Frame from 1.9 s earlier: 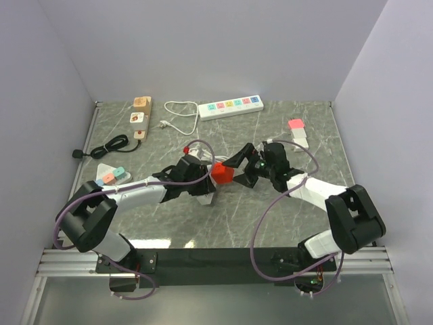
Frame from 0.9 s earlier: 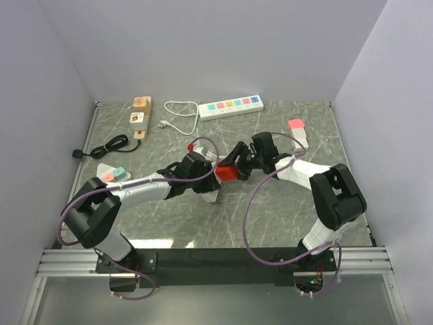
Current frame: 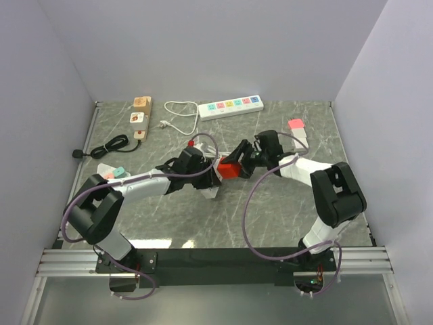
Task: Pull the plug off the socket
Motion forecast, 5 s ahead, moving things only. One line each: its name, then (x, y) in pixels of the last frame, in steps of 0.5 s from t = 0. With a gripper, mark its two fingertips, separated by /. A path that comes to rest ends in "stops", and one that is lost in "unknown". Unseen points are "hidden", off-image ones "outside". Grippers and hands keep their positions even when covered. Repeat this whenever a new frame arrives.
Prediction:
red cube plug: (229, 169) (227, 172) (231, 162) (223, 171) (248, 148) (265, 153) (298, 160) (304, 161) (295, 165) (290, 168) (290, 168)
small white power strip: (212, 177) (210, 180) (213, 173) (206, 180) (192, 177) (184, 174) (182, 171) (178, 154) (181, 130) (189, 113) (207, 108)
robot's left gripper: (214, 184)/(220, 183) (212, 185)/(218, 184) (214, 177)/(219, 176) (207, 186)/(212, 185) (201, 177)/(207, 175) (185, 180)/(191, 178) (182, 177)/(188, 174) (179, 159)/(185, 156) (176, 119)/(181, 114) (188, 109)/(192, 104) (210, 106)/(211, 99)
robot's right gripper: (223, 162)/(230, 172) (221, 166)/(229, 176) (226, 155)/(234, 165) (216, 167)/(225, 177) (237, 145)/(244, 155) (251, 156)/(260, 166) (298, 155)/(308, 166) (300, 156)/(310, 168) (299, 148)/(312, 164) (295, 137)/(309, 155) (287, 142)/(302, 159)

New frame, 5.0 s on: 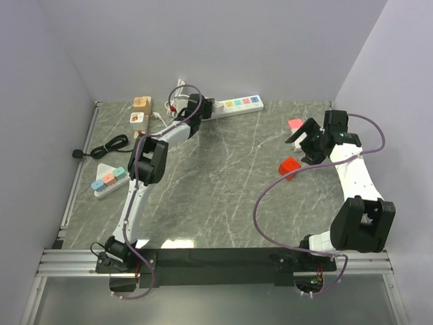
small white power strip: (208, 108) (218, 106) stops
beige power strip with red sockets: (143, 121) (143, 121) (143, 121) (143, 121) (143, 121) (143, 121) (156, 132) (177, 152) (201, 168) (212, 174) (214, 175)
tan cube plug: (141, 104) (141, 104) hidden (141, 104) (141, 104) hidden hidden hidden (202, 151) (218, 157) (220, 158)
white cube plug with picture: (138, 121) (138, 121) hidden hidden (138, 121) (139, 121) (150, 130) (170, 147) (191, 164) hidden (210, 177)
bundled black power cord: (108, 147) (108, 147) (108, 147) (108, 147) (108, 147) (108, 147) (120, 156) (141, 172) (159, 184) (167, 190) (169, 191)
robot's left gripper: (212, 106)/(212, 100) (215, 115)/(214, 96) (187, 111)/(198, 93) (134, 133)/(152, 122) (125, 125)/(144, 118) (134, 127)/(147, 124) (131, 131)/(145, 128) (138, 138)/(152, 135) (187, 170)/(199, 173) (199, 180)/(212, 185) (202, 182)/(223, 185)
robot's right gripper: (287, 142)/(302, 159) (284, 145)/(299, 161) (279, 145)/(294, 160) (263, 148)/(280, 161) (261, 149)/(277, 162) (259, 149)/(276, 161) (258, 149)/(275, 161) (256, 149)/(272, 161) (251, 151)/(268, 162) (246, 153)/(264, 163) (247, 152)/(264, 163)

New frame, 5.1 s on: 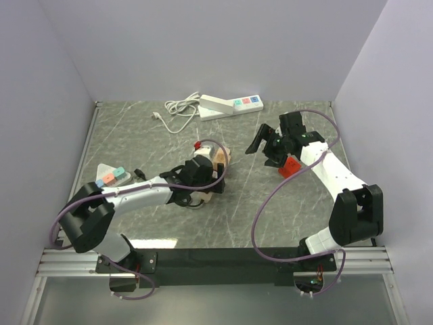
white cube plug with picture: (210, 177) (207, 179) (207, 179) (207, 179) (209, 179) (212, 183) (214, 184) stops
robot's left gripper: (203, 182)/(224, 184) (184, 163)/(204, 160) (169, 163)/(186, 157) (164, 171)/(180, 164) (170, 177)/(186, 171) (186, 174)/(201, 171) (196, 176)/(207, 175) (207, 175)/(211, 174) stops
robot's right gripper: (247, 152)/(264, 163) (236, 149)/(255, 158) (205, 149)/(226, 155) (206, 156)/(226, 163) (208, 164)/(223, 170) (207, 168)/(219, 172) (207, 168)/(218, 172) (209, 167)/(219, 172) (216, 165)/(226, 171) (217, 165)/(227, 171) (214, 168)/(225, 174)

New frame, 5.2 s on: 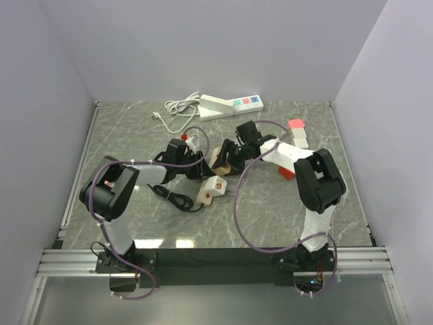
beige power strip with red sockets: (211, 176) (214, 161) (206, 171) (201, 172) (198, 170) (198, 169) (199, 169) (199, 167) (199, 168) (199, 170) (203, 169)
tan cube plug: (223, 166) (227, 150) (220, 156) (259, 145) (284, 142) (280, 149) (275, 155) hidden hidden hidden hidden
white cube plug with picture: (216, 186) (219, 173) (212, 180) (208, 181) (206, 180) (206, 178) (207, 177) (208, 176) (207, 177) (207, 178) (212, 177)
robot's left gripper: (209, 176)/(213, 175) (211, 162)/(215, 162) (204, 172)/(208, 171) (199, 172)/(204, 171) (195, 171)/(201, 169) (196, 169)/(201, 168) (197, 168)/(202, 166) (198, 168)/(203, 165) (199, 168)/(204, 165) stops
robot's right gripper: (212, 168)/(224, 174) (220, 154)/(230, 159) (211, 162)/(222, 167) (270, 125)/(281, 134) (276, 145)/(288, 152) (275, 136)/(292, 146) (216, 168)/(233, 173) (200, 173)/(217, 175) (200, 172)/(212, 175) (199, 177)/(211, 180) (203, 175)/(214, 178)

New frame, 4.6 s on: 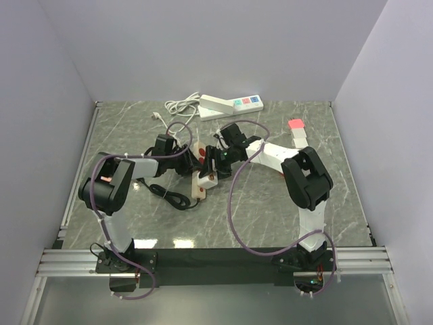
beige power strip with red sockets: (199, 171) (204, 169) (206, 173) (208, 161) (210, 171) (202, 171) (194, 169) (178, 130) (161, 108) (152, 108) (153, 108)
white cube plug with picture: (208, 179) (214, 177) (215, 181) (219, 168) (219, 181) (246, 158) (275, 132) (281, 134) (282, 137) stops
bundled black power cord: (167, 195) (172, 197) (174, 198) (180, 197) (178, 199) (172, 199) (166, 198) (169, 177) (170, 159) (168, 152) (168, 152)
robot's left gripper: (200, 171)/(205, 167) (203, 169)/(207, 167) (204, 173)/(209, 170) (207, 159)/(211, 156) (208, 173)/(212, 170) (198, 174)/(203, 171) (193, 171)/(198, 168) (184, 136)/(188, 132) (154, 107)/(155, 101) (153, 111)/(153, 102) (146, 109)/(147, 92)
robot's right gripper: (200, 177)/(211, 180) (206, 173)/(217, 177) (207, 177)/(218, 181) (215, 161)/(224, 166) (213, 178)/(224, 182) (233, 133)/(243, 138) (271, 126)/(281, 135) (279, 130)/(289, 139) (278, 133)/(288, 142) (278, 134)/(288, 143) (285, 116)/(299, 130)

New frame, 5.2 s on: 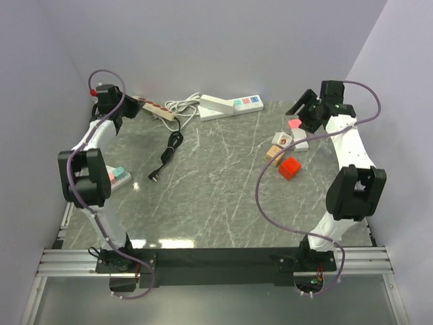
bundled black power cord: (168, 152) (171, 152) (182, 151) (217, 134) (212, 127) stops
white triangular socket with pastel plugs: (110, 179) (110, 179) (110, 179) (110, 179) (110, 179) (110, 179) (110, 179) (121, 179) (148, 175) (177, 178) (186, 179)
robot's left gripper: (145, 103)/(145, 103) (163, 145)/(163, 145) (177, 152)/(177, 152) (215, 137)/(215, 137) (197, 129)/(200, 126) (129, 144)/(142, 131) (90, 173)/(102, 155) (93, 189)/(102, 174) (126, 180)/(133, 171) (170, 189)/(174, 182) (180, 190)/(185, 182)
robot's right gripper: (287, 114)/(299, 126) (274, 130)/(285, 140) (269, 133)/(280, 142) (268, 134)/(279, 143) (266, 137)/(279, 147) (243, 143)/(260, 150) (231, 155)/(249, 160) (230, 155)/(247, 160) (229, 156)/(246, 161) (221, 166)/(238, 170) (200, 167)/(218, 170)

